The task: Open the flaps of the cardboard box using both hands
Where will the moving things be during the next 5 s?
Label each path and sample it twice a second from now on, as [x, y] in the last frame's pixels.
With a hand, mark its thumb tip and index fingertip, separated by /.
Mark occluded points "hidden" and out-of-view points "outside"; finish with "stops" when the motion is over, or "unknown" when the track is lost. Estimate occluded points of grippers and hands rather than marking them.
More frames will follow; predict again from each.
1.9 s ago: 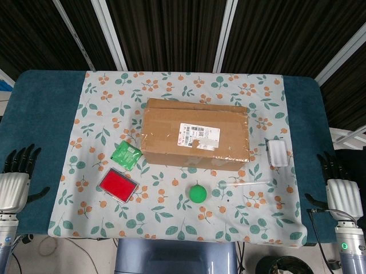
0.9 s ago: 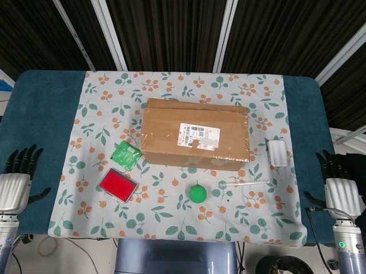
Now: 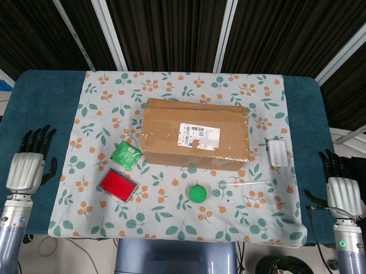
brown cardboard box: [196, 135] [196, 135] [196, 135] [196, 135] [196, 135] [196, 135] [198, 135] [198, 138] [195, 143] stops
left robot hand: [54, 158]/[55, 130] [95, 119]/[109, 94] [136, 103]/[149, 81] [150, 111]/[162, 94] [161, 115]/[170, 106] [163, 113]/[174, 107] [169, 117]/[185, 114] [166, 140]/[185, 136] [146, 144]/[158, 112] [94, 156]/[93, 116] [53, 168]/[44, 130]
right robot hand: [304, 190]/[319, 152] [305, 190]/[321, 152] [305, 190]/[323, 152] [306, 190]/[324, 152] [306, 190]/[324, 152] [304, 190]/[323, 153] [304, 191]/[322, 153] [303, 191]/[321, 154] [304, 191]/[320, 154] [295, 180]/[310, 142] [267, 163]/[276, 122]

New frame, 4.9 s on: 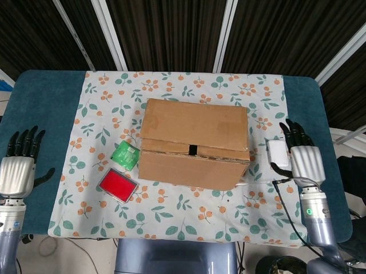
brown cardboard box: [194, 144] [194, 144] [194, 144] [194, 144] [194, 143] [195, 132] [196, 124] [195, 141] stops
left robot hand: [54, 168]/[45, 131] [50, 166]/[37, 127] [47, 164]/[32, 125] [46, 165]/[31, 126] [47, 167]/[34, 129] [46, 166]/[33, 128] [46, 166]/[33, 127] [49, 166]/[36, 128] [55, 167]/[45, 129] [73, 146]/[82, 120] [125, 135]/[146, 115]
right robot hand: [271, 163]/[280, 123] [244, 159]/[248, 119] [240, 156]/[244, 117] [240, 151]/[244, 110] [238, 127]/[242, 80] [242, 89]/[251, 45] [249, 71]/[263, 30] [251, 85]/[264, 47] [289, 139]/[303, 99] [307, 168]/[324, 131] [308, 173]/[327, 136]

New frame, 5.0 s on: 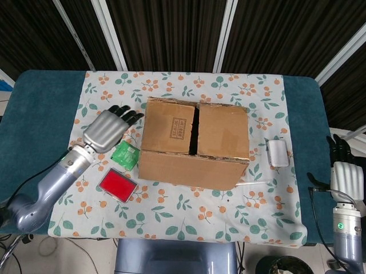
brown cardboard box: [194, 144] [194, 144] [194, 144] [194, 144] [193, 145] [193, 145] [192, 143] [191, 143] [187, 142] [174, 140] [183, 143]
left robot hand: [121, 136]/[143, 115] [177, 128]/[192, 118] [191, 137]/[205, 129] [194, 140]/[206, 132] [194, 140]/[205, 135] [190, 135]/[203, 130] [180, 129]/[194, 122] [159, 123]/[174, 114] [133, 121]/[149, 110] [105, 124]/[121, 112] [81, 134]/[94, 103]
right robot hand: [308, 173]/[327, 136] [311, 172]/[332, 135] [311, 172]/[332, 136] [310, 172]/[331, 136] [311, 171]/[332, 135] [310, 171]/[331, 135] [308, 172]/[329, 136] [306, 173]/[327, 136] [305, 173]/[325, 136] [304, 174]/[323, 137] [302, 171]/[319, 134]

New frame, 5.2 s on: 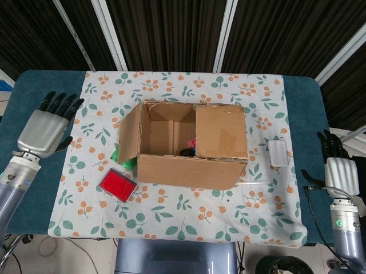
brown cardboard box: [186, 144] [186, 144] [186, 144] [186, 144] [186, 144] [186, 144] [187, 143] [188, 143] [203, 137] [209, 134] [209, 134]
left robot hand: [71, 138]/[83, 100] [39, 166]/[30, 128] [41, 169]/[28, 132] stops
right robot hand: [302, 170]/[318, 132] [272, 147]/[270, 110] [214, 140]/[189, 114] [184, 127]/[173, 108] [183, 128]/[174, 114] [191, 126]/[184, 113] [199, 121]/[192, 109] [206, 112]/[201, 100] [222, 105]/[219, 93] [233, 103]/[231, 92] [248, 99]/[246, 87]

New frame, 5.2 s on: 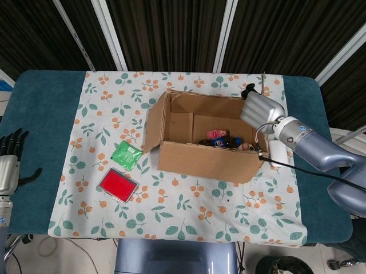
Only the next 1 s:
brown cardboard box: [208, 135] [218, 133] [220, 134]
right robot hand: [254, 96]/[252, 84] [274, 94]/[273, 82] [293, 94]/[293, 82]

